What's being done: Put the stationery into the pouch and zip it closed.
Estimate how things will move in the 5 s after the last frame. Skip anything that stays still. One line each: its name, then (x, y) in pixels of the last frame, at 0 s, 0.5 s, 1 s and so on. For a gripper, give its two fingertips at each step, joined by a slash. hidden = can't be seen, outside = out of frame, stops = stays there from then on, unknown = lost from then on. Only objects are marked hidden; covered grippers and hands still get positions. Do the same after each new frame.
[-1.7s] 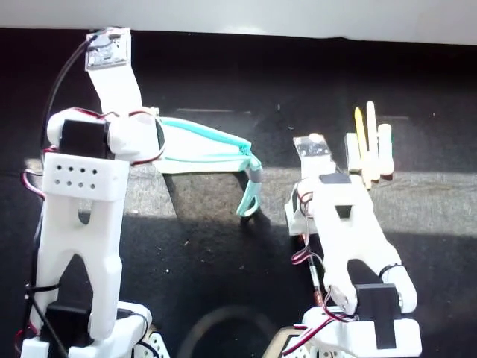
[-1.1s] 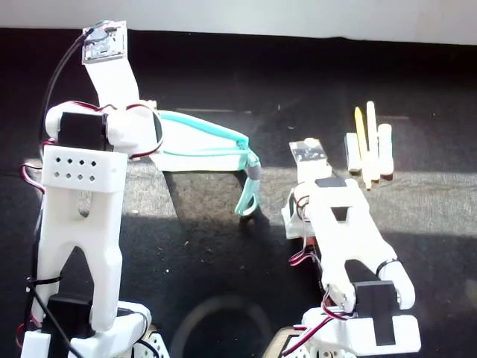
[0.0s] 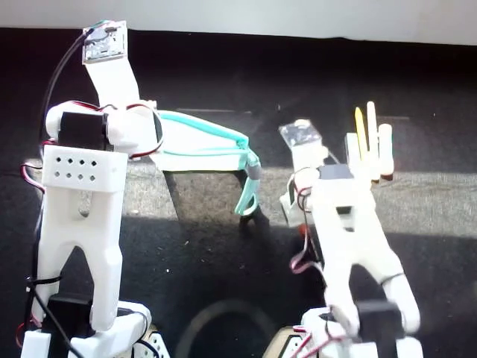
white pouch with teal zipper: (201, 145) (219, 142) (237, 140) (251, 140) (259, 142) (257, 145) (255, 147) (253, 149) (253, 145) (253, 140) (253, 136)
red and black pen: (313, 257) (310, 193) (306, 128) (295, 91) (272, 94) (270, 93) (269, 93) (266, 86) (267, 74) (269, 64) (271, 61)
left gripper: (148, 136)/(150, 131) (166, 135)/(168, 129) (184, 134)/(186, 128) (202, 132)/(203, 126) (218, 129)/(219, 123) (213, 132)/(215, 126) (209, 136)/(211, 130) (211, 131)/(213, 126) (215, 120)/(216, 114) (214, 114)/(215, 108) (213, 109)/(215, 103)
right gripper: (301, 227)/(309, 225) (304, 155)/(322, 153) (306, 83)/(335, 82) (295, 40)/(327, 39) (263, 41)/(288, 39) (258, 37)/(281, 35) (253, 33)/(275, 31) (247, 31)/(267, 29) (246, 25)/(266, 23) (252, 11)/(272, 10) (257, 7)/(277, 7)

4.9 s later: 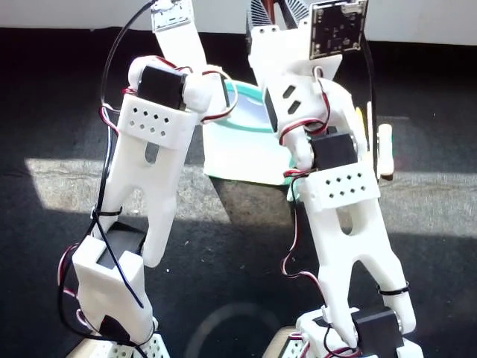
red and black pen: (271, 56) (268, 82) (264, 108) (261, 134) (244, 144) (233, 151) stops
right gripper: (257, 0)/(277, 0) (258, 35)/(278, 34) (260, 71)/(279, 68) (261, 106)/(280, 101) (260, 86)/(286, 79) (300, 86)/(330, 80) (374, 114)/(401, 115) (352, 136)/(374, 139) (344, 150)/(365, 152) (344, 145)/(364, 148) (341, 148)/(356, 151)

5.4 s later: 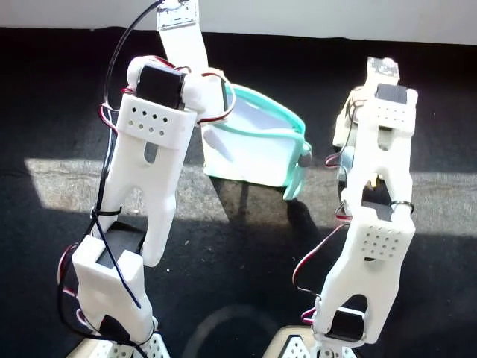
light blue eraser: (346, 162) (352, 161) (333, 226) (332, 236) (331, 245) (329, 249) (329, 250) (330, 250) hidden hidden hidden
right gripper: (341, 150)/(355, 152) (347, 145)/(361, 148) (328, 212)/(342, 213) (325, 222)/(340, 222) (323, 231)/(338, 229) (321, 233)/(338, 230) (319, 235)/(339, 230) (322, 235)/(339, 232) (342, 204)/(358, 202) (327, 152)/(345, 150) (280, 99)/(300, 96)

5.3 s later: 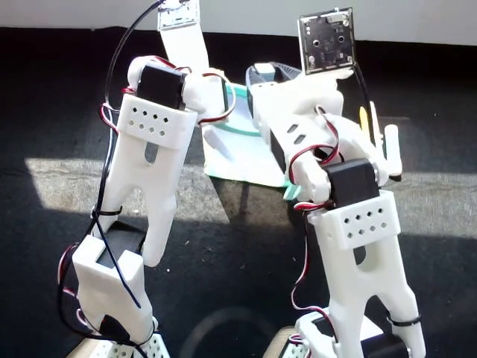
red and black pen: (233, 151) (233, 151) (230, 151) (218, 151) stops
light blue eraser: (266, 81) (263, 92) (257, 116) hidden hidden hidden hidden hidden hidden hidden hidden
yellow pen: (367, 148) (367, 148) (367, 148) hidden (367, 148) hidden (367, 148) (366, 148) (359, 151) stops
right gripper: (252, 68)/(274, 64) (250, 84)/(270, 78) (267, 92)/(303, 91) (327, 56)/(382, 55) (371, 127)/(395, 132) (360, 148)/(379, 149) (361, 136)/(380, 137) (358, 138)/(375, 140) (354, 135)/(370, 136) (349, 132)/(365, 131) (344, 134)/(361, 131)

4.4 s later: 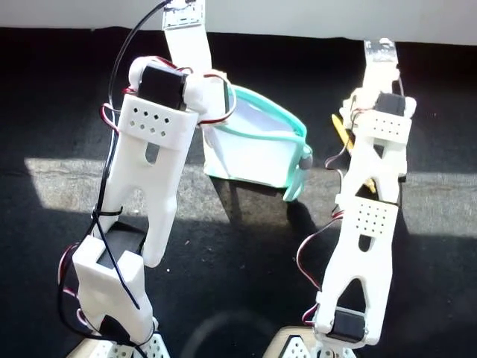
yellow pen: (353, 153) (356, 153) (358, 152) (360, 152) (360, 152) (360, 152) (359, 152) (363, 146) (367, 140) (357, 172) (339, 233)
right gripper: (350, 132)/(366, 131) (345, 133)/(362, 131) (341, 135)/(358, 131) (337, 136)/(354, 131) (338, 136)/(354, 132) (340, 137)/(354, 133) (344, 138)/(353, 136) (352, 129)/(361, 128) (360, 120)/(369, 120) (354, 150)/(363, 151) (335, 209)/(344, 209)

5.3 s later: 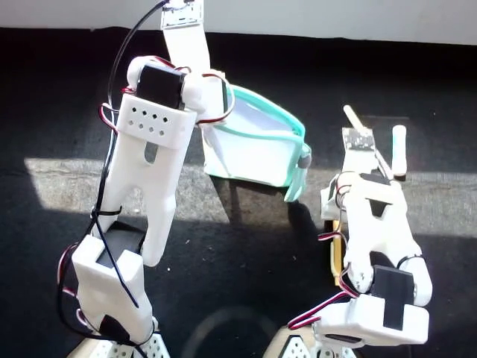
yellow pen: (337, 242) (336, 239) (336, 238) (336, 238) (361, 172) (313, 87) (265, 66) (262, 112) hidden hidden hidden
right gripper: (333, 217)/(342, 218) (330, 202)/(347, 202) (330, 200)/(346, 201) (332, 207)/(341, 208) (361, 129)/(373, 128) (314, 42)/(335, 39) (264, 24)/(282, 19) (249, 82)/(265, 74) (279, 104)/(297, 99) (320, 118)/(342, 116) (361, 132)/(387, 133)

